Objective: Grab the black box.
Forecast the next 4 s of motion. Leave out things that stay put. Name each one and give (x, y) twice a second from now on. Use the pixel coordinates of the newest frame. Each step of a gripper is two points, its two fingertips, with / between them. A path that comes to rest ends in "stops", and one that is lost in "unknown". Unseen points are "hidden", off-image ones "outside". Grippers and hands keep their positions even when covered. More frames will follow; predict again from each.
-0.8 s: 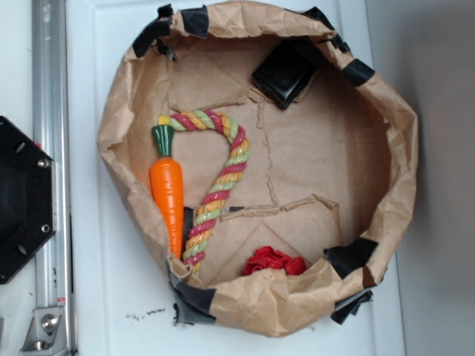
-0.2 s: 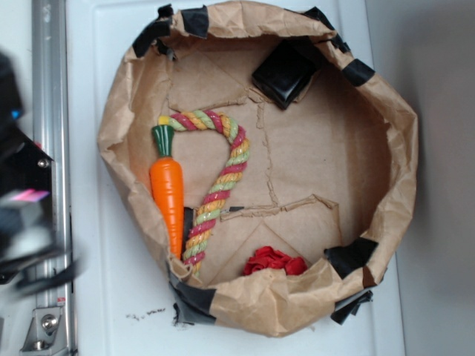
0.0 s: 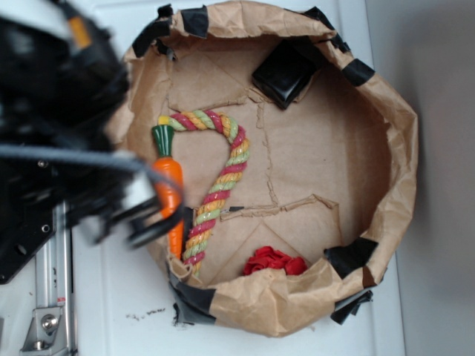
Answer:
robot gripper: (137, 211)/(115, 96) (257, 185)/(241, 81) (299, 167)/(291, 68) (299, 153)/(289, 60) (298, 139)/(287, 52) (295, 125)/(279, 44) (297, 117)/(281, 41) (325, 131)/(307, 55) (334, 139)/(317, 70)

